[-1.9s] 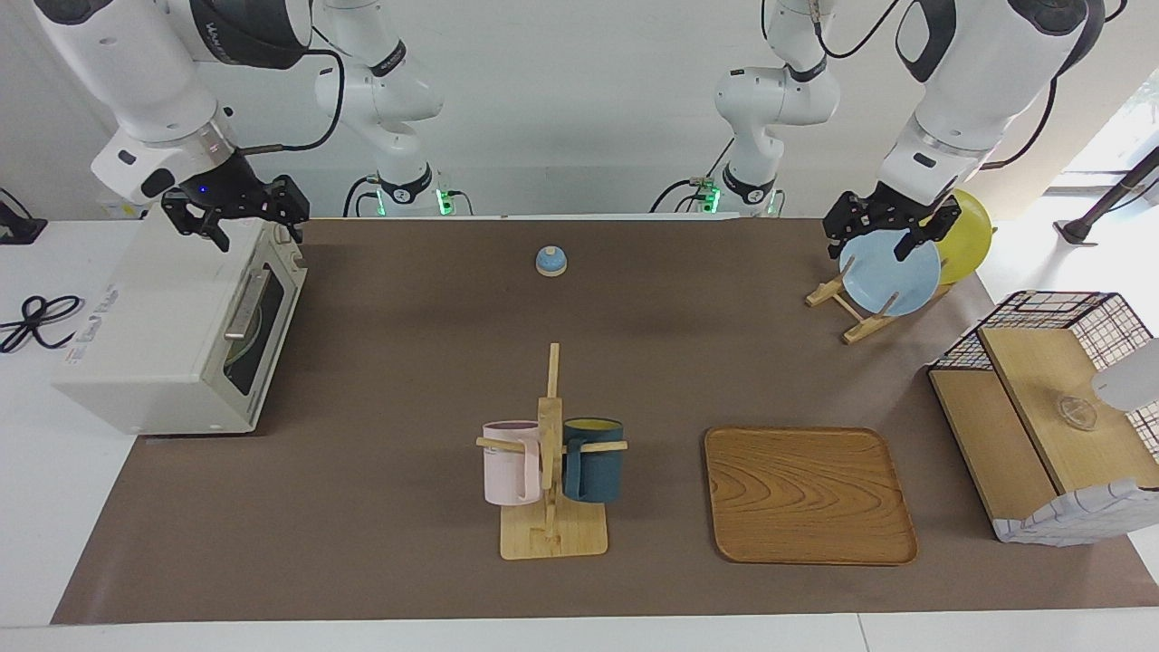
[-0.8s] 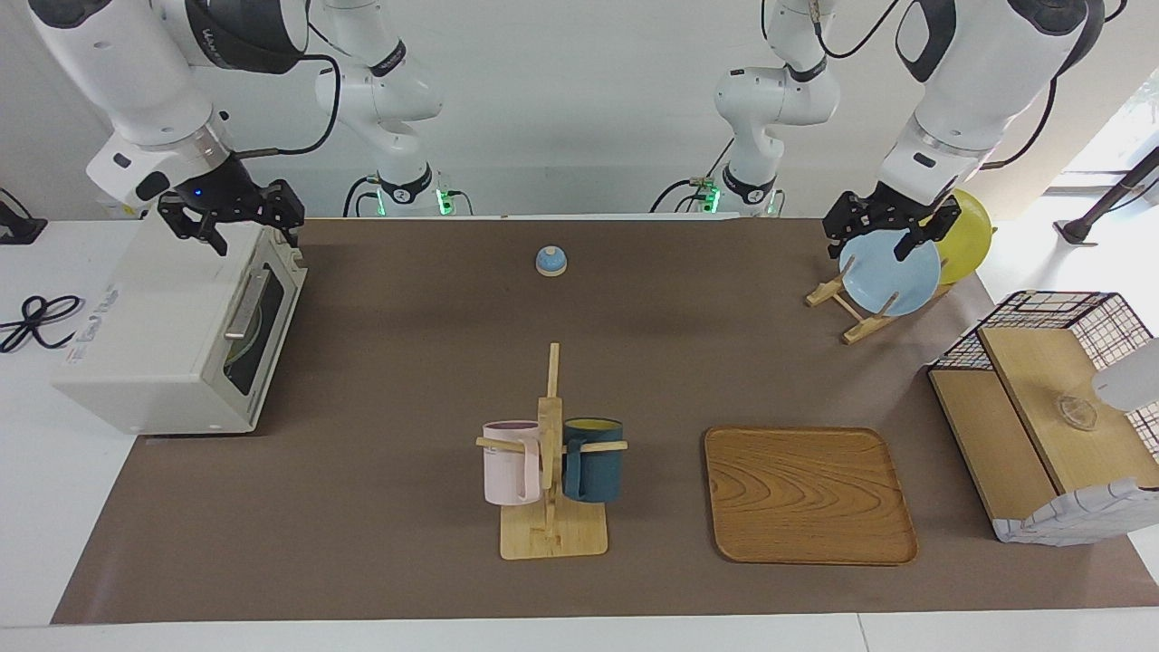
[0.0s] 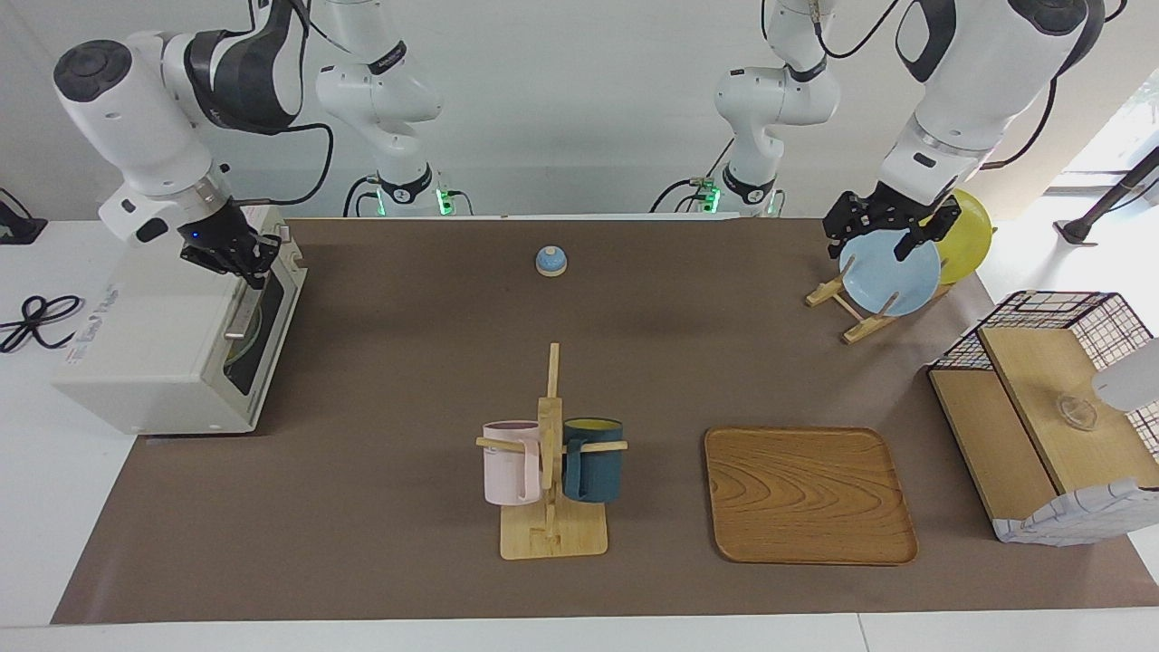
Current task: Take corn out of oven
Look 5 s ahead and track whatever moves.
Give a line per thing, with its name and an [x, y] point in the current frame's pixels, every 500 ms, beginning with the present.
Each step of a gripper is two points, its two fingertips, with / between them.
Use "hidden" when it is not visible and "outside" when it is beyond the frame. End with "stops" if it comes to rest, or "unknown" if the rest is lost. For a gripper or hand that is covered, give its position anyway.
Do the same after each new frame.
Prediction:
oven door with glass window: [259, 330] [259, 330] [259, 330] [262, 330] [271, 330] [291, 336] [311, 346] [317, 352] stops
pale green plate: hidden hidden hidden hidden [222, 331] [234, 331] [248, 331] [254, 331] stops
yellow corn cob: hidden hidden hidden hidden [219, 328] [231, 328] [247, 328] [254, 328] stops
robot's right gripper: [256, 285]/[257, 285] [247, 293]/[248, 293] [250, 293]/[250, 293] [251, 294]/[251, 294] [296, 305]/[296, 305] [333, 329]/[334, 329] [362, 356]/[363, 356] [371, 367]/[371, 367] [384, 367]/[384, 367] [394, 351]/[397, 351] [302, 319]/[335, 321]

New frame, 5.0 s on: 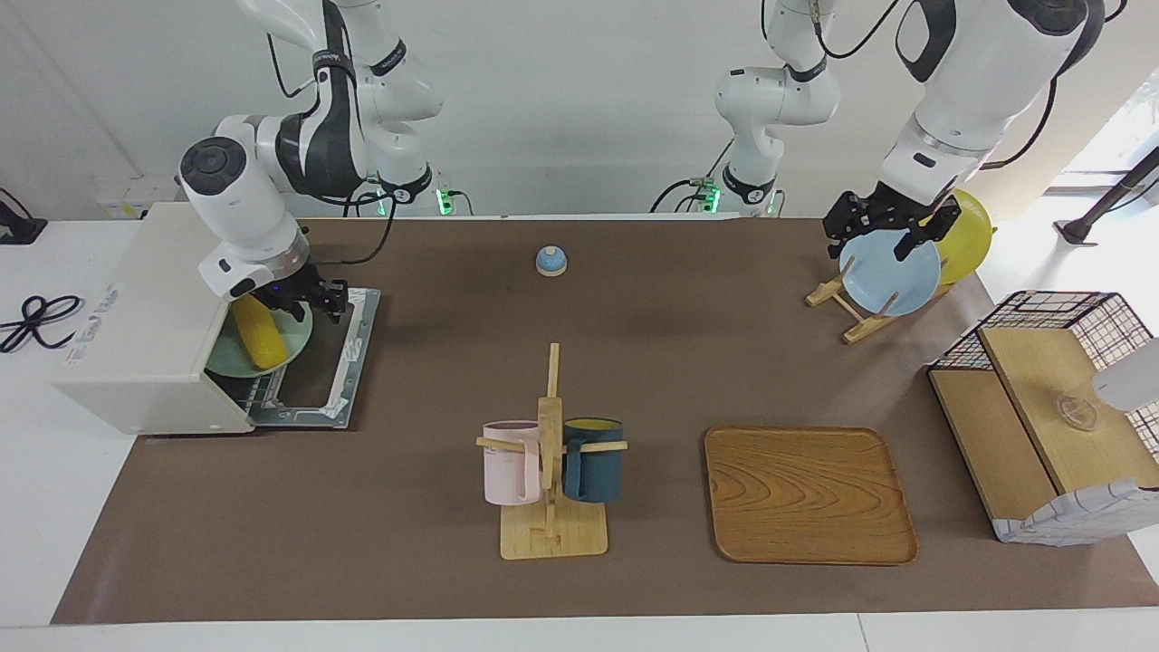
pale green plate: [261, 331] [261, 331] [258, 331] [259, 331] [262, 331] [264, 335] [412, 325] [525, 317] [551, 327] [562, 335] [563, 339]
yellow corn cob: [257, 328] [257, 328] [255, 328] [255, 328] [260, 328] [268, 331] [402, 327] [510, 319] [536, 326] [554, 335] [561, 339]
robot's right gripper: [304, 319]/[337, 320] [309, 332]/[339, 330] [304, 332]/[333, 330] [294, 327]/[324, 325] [302, 332]/[329, 330] [328, 328]/[330, 328] [462, 314]/[464, 313] [571, 309]/[573, 309] [598, 331]/[600, 331] [603, 332]/[619, 333] [515, 340]/[525, 341]

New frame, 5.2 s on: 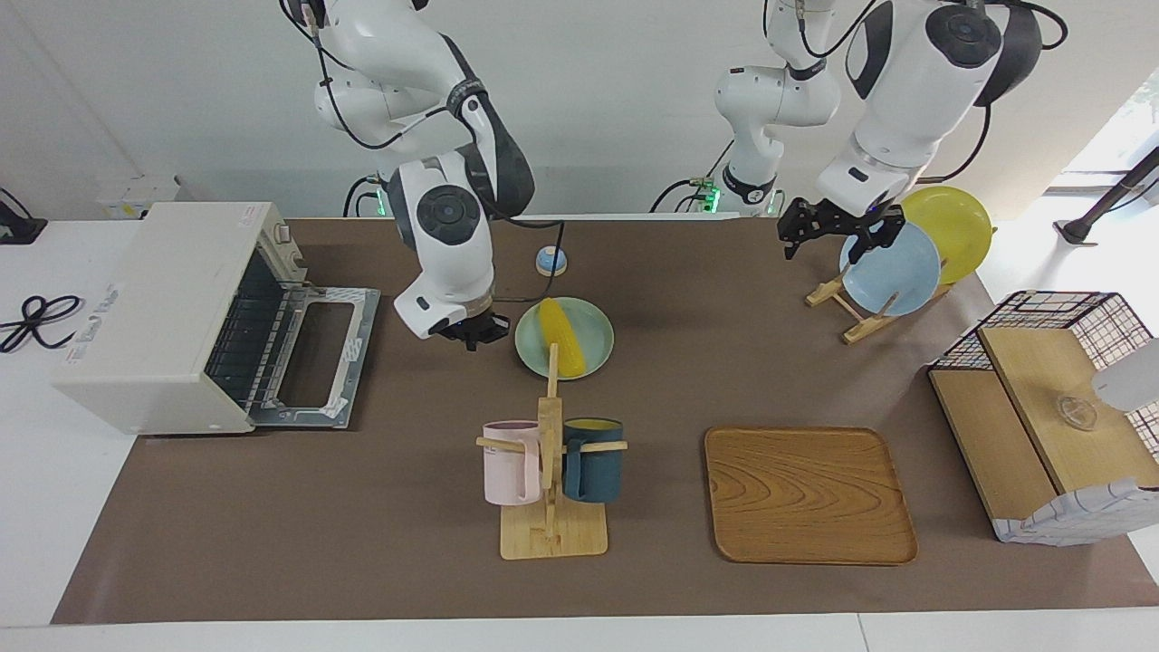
oven door with glass window: [319, 355] [319, 355] [319, 355] [318, 354] [316, 352] [274, 335] [259, 330] stops
yellow corn cob: [561, 339] [561, 339] [561, 339] [561, 339] [561, 339] [563, 339] [565, 339] [630, 352] [740, 387] [801, 435] [810, 477]
robot's left gripper: [794, 256]/[854, 259] [704, 258]/[760, 262] [596, 283]/[646, 282] [547, 329]/[593, 323] [539, 352]/[584, 346] [545, 354]/[581, 350] [554, 357]/[580, 353] [652, 377]/[681, 371] [776, 421]/[806, 415] [799, 489]/[828, 484] [802, 492]/[832, 489]
robot's right gripper: [473, 348]/[474, 348] [408, 369]/[409, 369] [390, 368]/[391, 368] [374, 368]/[375, 368] [363, 357]/[364, 357] [290, 313]/[291, 313] [252, 281]/[252, 281] [261, 255]/[293, 254] [253, 249]/[316, 245] [269, 250]/[334, 242] [263, 253]/[329, 246]

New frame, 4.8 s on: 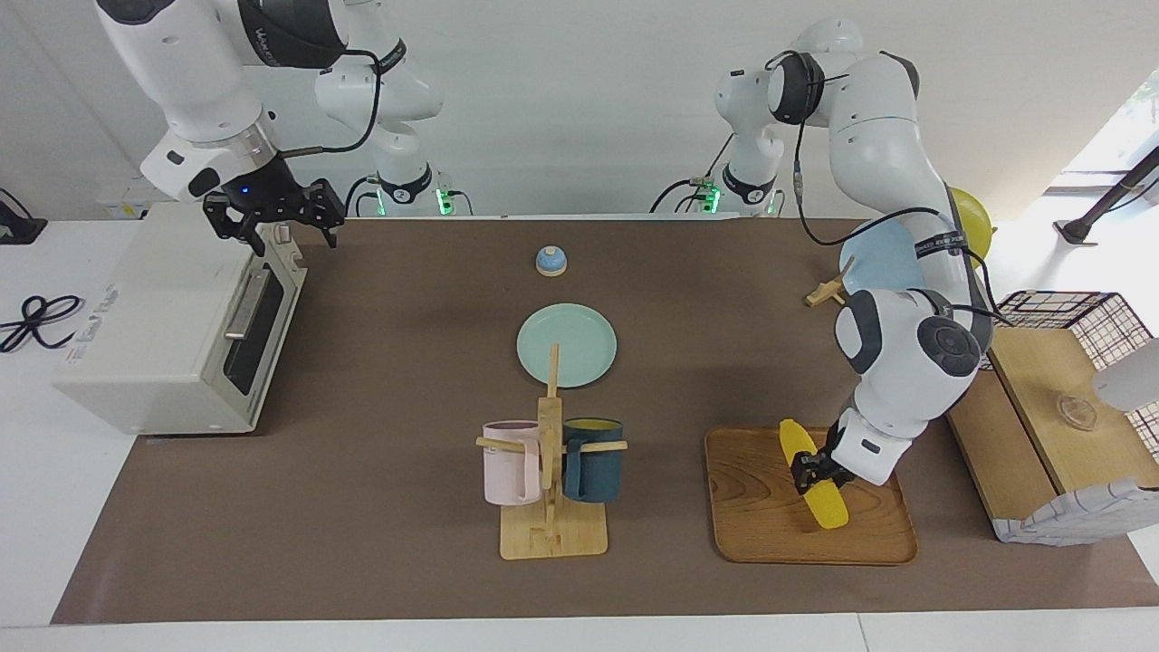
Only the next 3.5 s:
robot's left gripper: [806, 492]/[835, 488] [799, 497]/[828, 495] [794, 496]/[845, 492] [839, 459]/[894, 452] [884, 337]/[943, 330] [872, 251]/[929, 247] [861, 252]/[917, 247] [855, 252]/[913, 248]

